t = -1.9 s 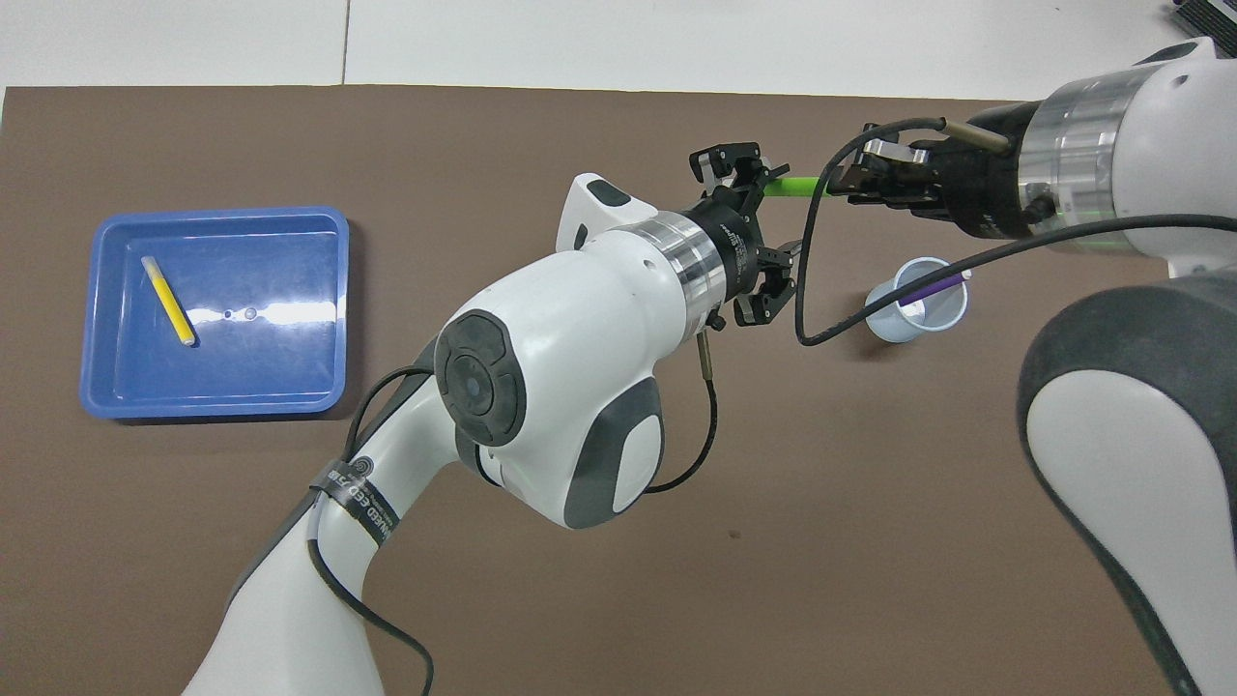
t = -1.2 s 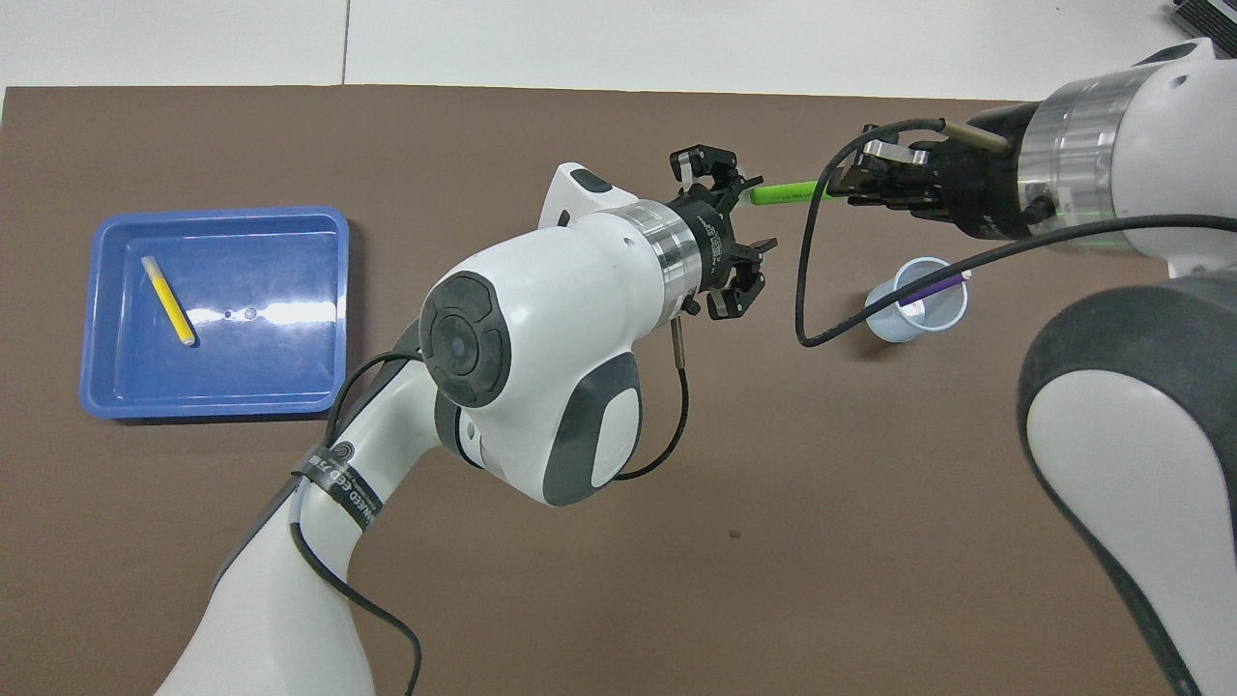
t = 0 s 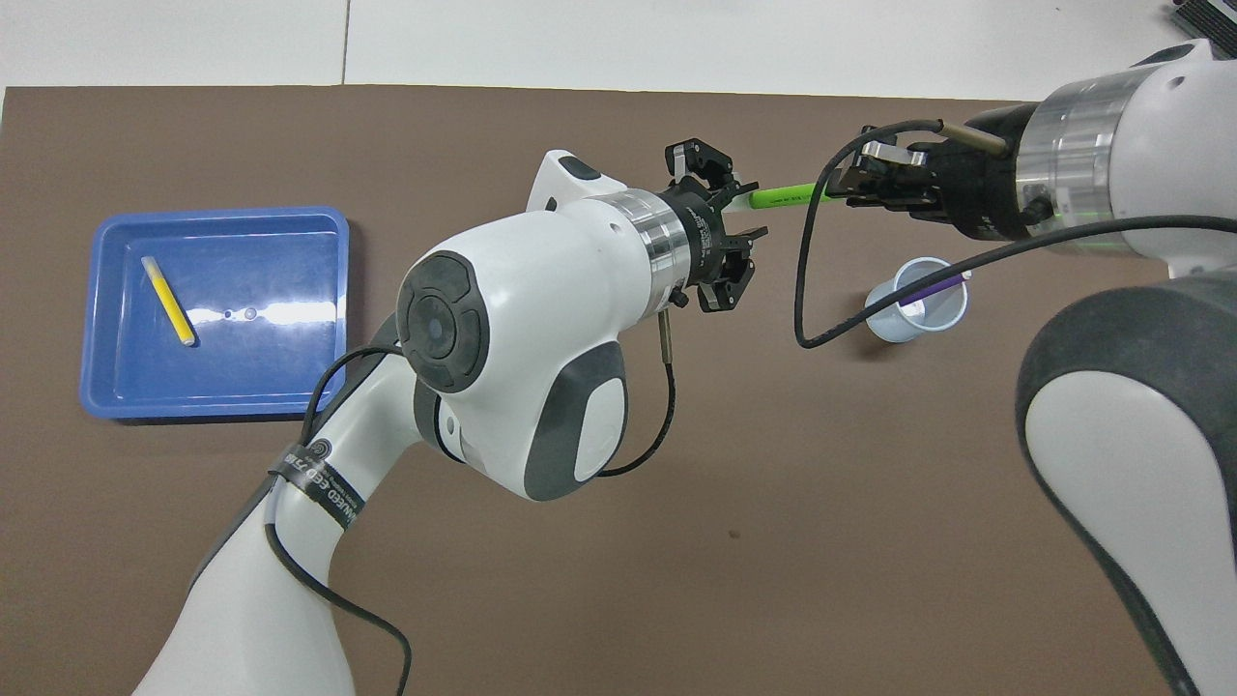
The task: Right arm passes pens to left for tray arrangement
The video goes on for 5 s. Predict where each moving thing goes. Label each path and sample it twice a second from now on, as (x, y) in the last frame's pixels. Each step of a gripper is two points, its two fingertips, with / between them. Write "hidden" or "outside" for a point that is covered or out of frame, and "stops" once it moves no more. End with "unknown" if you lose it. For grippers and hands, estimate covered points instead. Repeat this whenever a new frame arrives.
green pen: (791, 195) (789, 201) (790, 205) (777, 239) (692, 252) (578, 274) (395, 300) (262, 307) (202, 309) (214, 312) (226, 312)
robot's left gripper: (749, 183)/(758, 223) (752, 194)/(755, 211) (754, 198)/(757, 215) (744, 224)/(745, 241) (666, 235)/(663, 251) (557, 250)/(550, 264) (389, 269)/(378, 278) (270, 271)/(255, 276) (196, 267)/(181, 267) (229, 278)/(216, 278) (236, 281)/(223, 281)
robot's right gripper: (850, 192)/(834, 185) (851, 193)/(834, 186) (875, 206)/(829, 185) (1030, 202)/(946, 166) (1147, 209)/(1067, 181) (1067, 224)/(1006, 181) (1000, 260)/(957, 213) (983, 289)/(941, 251) (984, 292)/(953, 266) (981, 288)/(954, 266) (970, 287)/(951, 271)

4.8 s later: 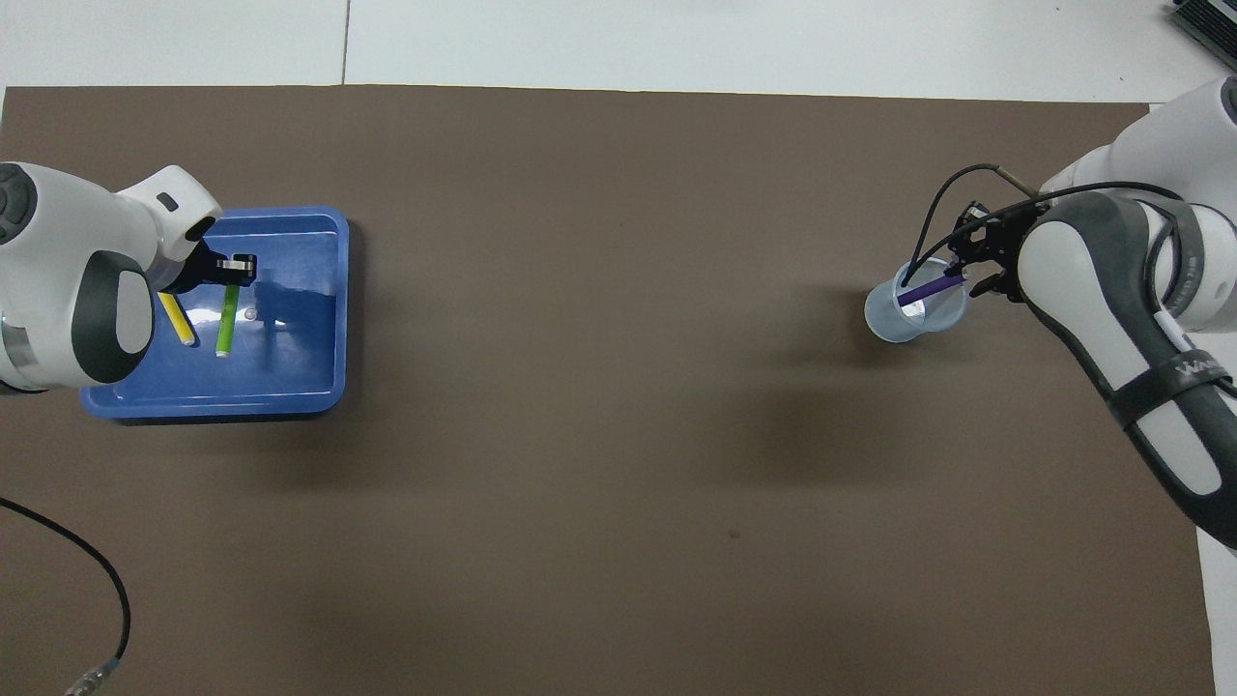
green pen: (228, 309) (222, 318) (213, 325) (202, 325) (205, 325) (205, 325) (205, 325) (205, 325) hidden (205, 325) (205, 325)
purple pen: (930, 290) (930, 292) (937, 290) (972, 270) (1017, 256) (1028, 251) (1005, 247) (957, 243) (908, 228) (841, 207) (802, 171)
robot's left gripper: (242, 276)/(229, 276) (227, 290)/(215, 290) (233, 292)/(218, 292) (253, 292)/(188, 291) (241, 287)/(172, 288) (254, 271)/(181, 282) (308, 268)/(238, 298) (398, 267)/(339, 322) (507, 263)/(471, 342) (601, 213)/(601, 308) (653, 181)/(676, 283)
robot's right gripper: (973, 288)/(950, 269) (966, 281)/(955, 272) (965, 274)/(954, 264) (1014, 246)/(1001, 236) (1087, 227)/(1072, 217) (1096, 219)/(1081, 208) (1071, 216)/(1055, 206) (1025, 214)/(1009, 203) (978, 199)/(963, 186) (899, 197)/(887, 180) (872, 162)/(865, 141)

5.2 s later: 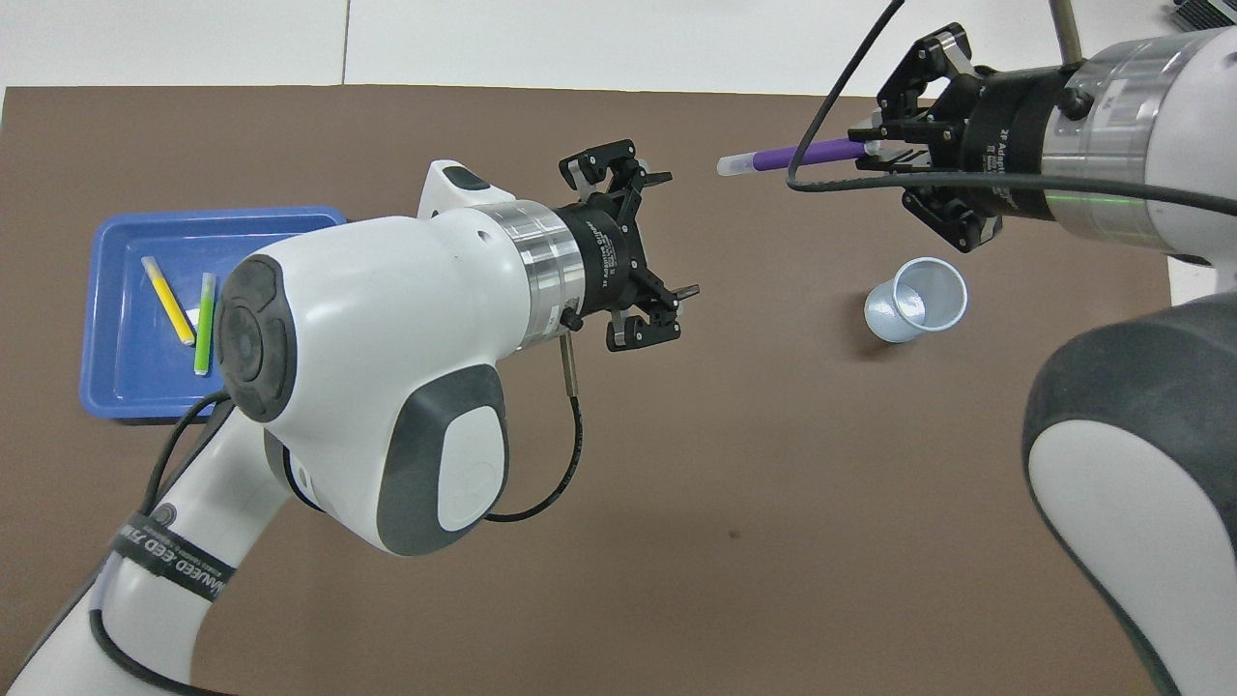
purple pen: (796, 157) (772, 154) (760, 155) (777, 165) (756, 184) (750, 204) (748, 209) (748, 212) (748, 207) stops
robot's left gripper: (664, 177)/(690, 280) (736, 177)/(768, 282) (733, 165)/(768, 270) (696, 130)/(736, 235) (704, 138)/(742, 239) (706, 143)/(738, 235) (714, 155)/(741, 235) (720, 164)/(740, 222) (737, 190)/(743, 212) (737, 191)/(742, 212) (729, 190)/(733, 211)
robot's right gripper: (865, 155)/(859, 133) (844, 148)/(840, 124) (819, 158)/(814, 135) (839, 169)/(834, 148) (815, 189)/(809, 168) (807, 208)/(802, 187) (806, 213)/(801, 192) (806, 216)/(800, 195) (808, 210)/(803, 189) (804, 216)/(798, 189) (839, 253)/(818, 162)

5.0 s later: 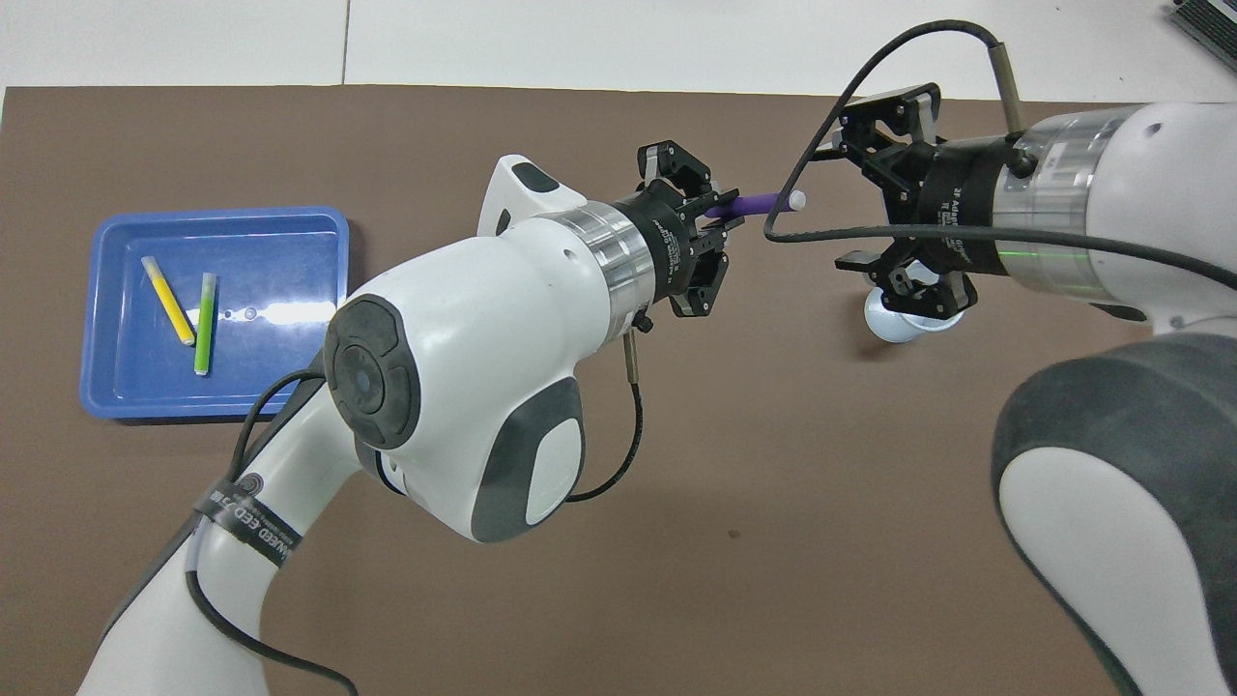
purple pen: (738, 207) (706, 235) (616, 256) (479, 257) (356, 259) (249, 273) (246, 283) (263, 293) (279, 305) (290, 311) (294, 311)
robot's left gripper: (728, 191)/(733, 211) (711, 227)/(711, 247) (616, 239)/(612, 257) (483, 244)/(475, 260) (355, 237)/(344, 249) (255, 256)/(239, 261) (244, 264)/(228, 264) (271, 282)/(257, 283) (290, 295)/(277, 297) (295, 299)/(278, 301) (309, 294)/(245, 299)
robot's right gripper: (844, 254)/(822, 159) (1002, 253)/(955, 158) (1108, 267)/(1043, 194) (1184, 279)/(1102, 233) (1218, 281)/(1127, 250) outside/(1152, 262) outside/(1169, 267) outside/(1165, 271) (1229, 291)/(1126, 281) (1145, 289)/(1040, 288) (1154, 292)/(1048, 292)

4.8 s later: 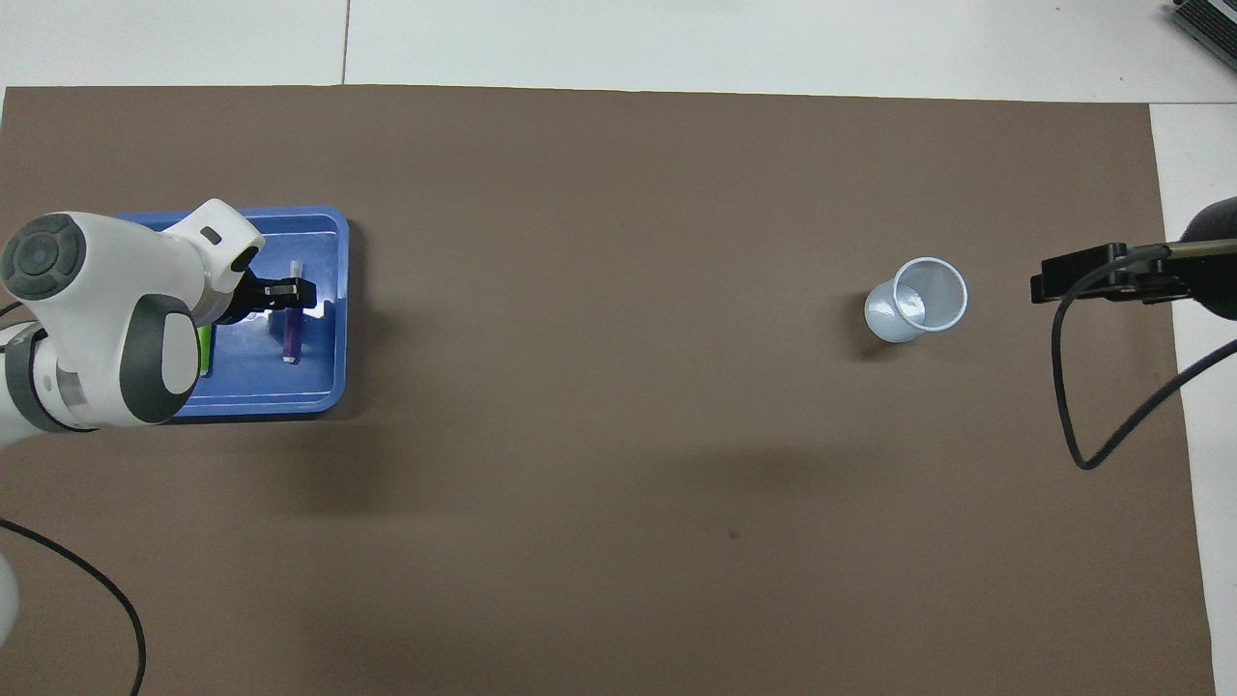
robot's left gripper: (307, 297)/(260, 302) (292, 280)/(221, 286) (276, 277)/(201, 291) (284, 277)/(210, 310) (294, 291)/(217, 332) (198, 341)/(101, 380) (174, 355)/(68, 379) (179, 356)/(68, 370) (185, 362)/(77, 371) (184, 363)/(75, 369) (195, 361)/(90, 365)
robot's right gripper: (1143, 291)/(1039, 291) (1187, 291)/(1078, 291) outside/(1149, 300) outside/(1189, 306) outside/(1222, 307) outside/(1226, 312) outside/(1222, 314) outside/(1158, 314) (1216, 323)/(1107, 331) (1187, 331)/(1080, 340) (1188, 329)/(1082, 337)

